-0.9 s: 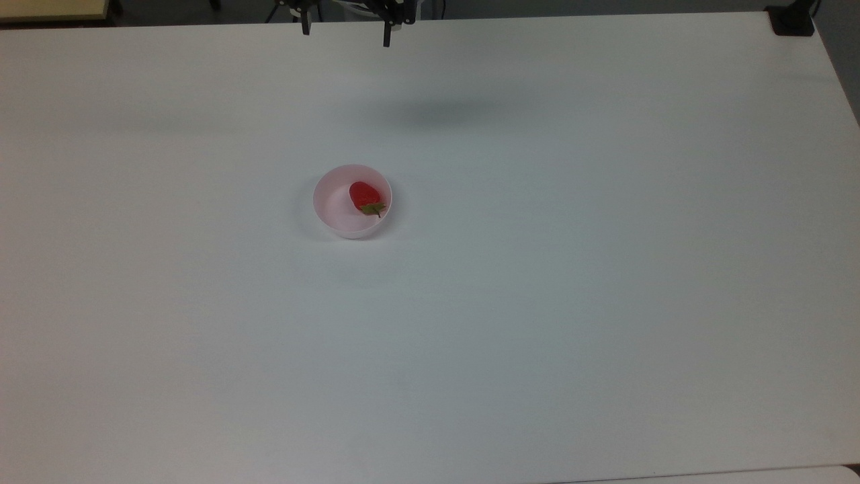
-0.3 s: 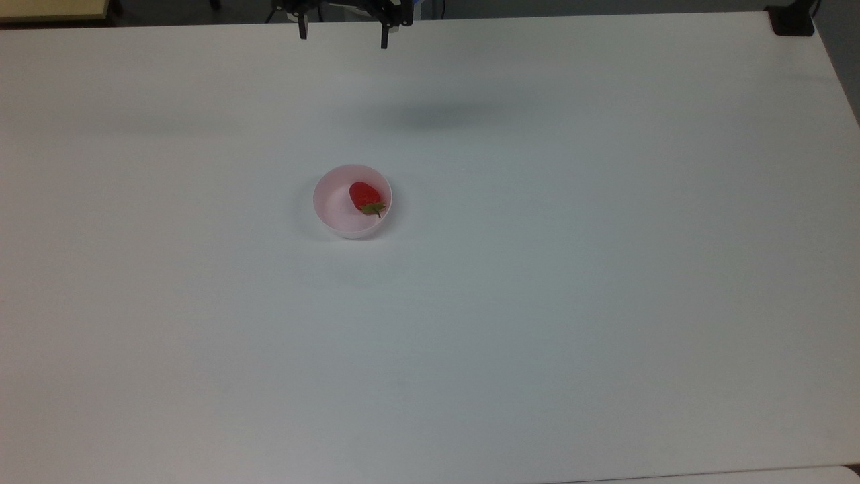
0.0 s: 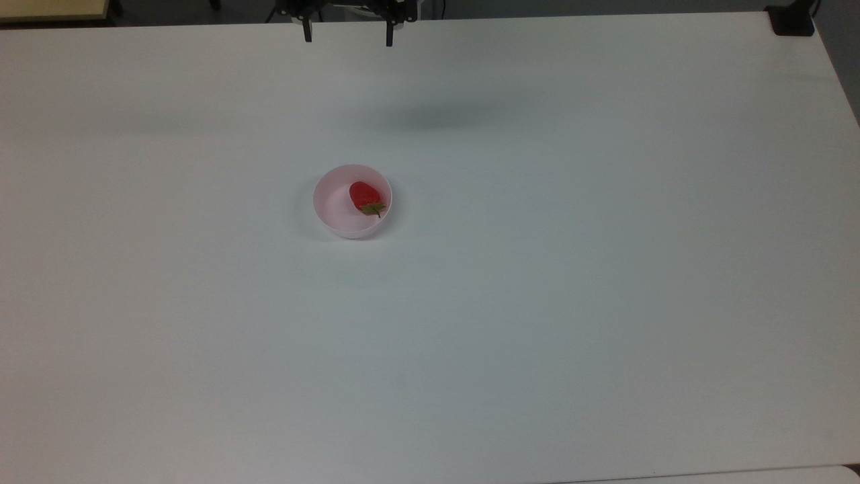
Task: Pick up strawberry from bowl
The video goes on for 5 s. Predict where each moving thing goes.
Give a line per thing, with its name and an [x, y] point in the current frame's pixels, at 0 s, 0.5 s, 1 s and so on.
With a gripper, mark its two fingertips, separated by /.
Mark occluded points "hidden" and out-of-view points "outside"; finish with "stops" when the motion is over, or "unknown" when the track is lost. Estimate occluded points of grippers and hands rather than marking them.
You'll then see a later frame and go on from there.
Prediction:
red strawberry: [367, 199] [367, 199] [367, 199] [367, 199] [367, 199] [360, 200] [355, 201] [328, 186] [261, 213] [207, 232] [193, 226]
gripper: [314, 42]/[384, 45] [316, 72]/[383, 59] [318, 132]/[377, 118] [332, 194]/[378, 182] [336, 210]/[378, 198] [340, 211]/[379, 200] [346, 214]/[373, 207] [331, 190]/[358, 187] [243, 218]/[271, 219] [193, 234]/[235, 239] [227, 159]/[294, 167]

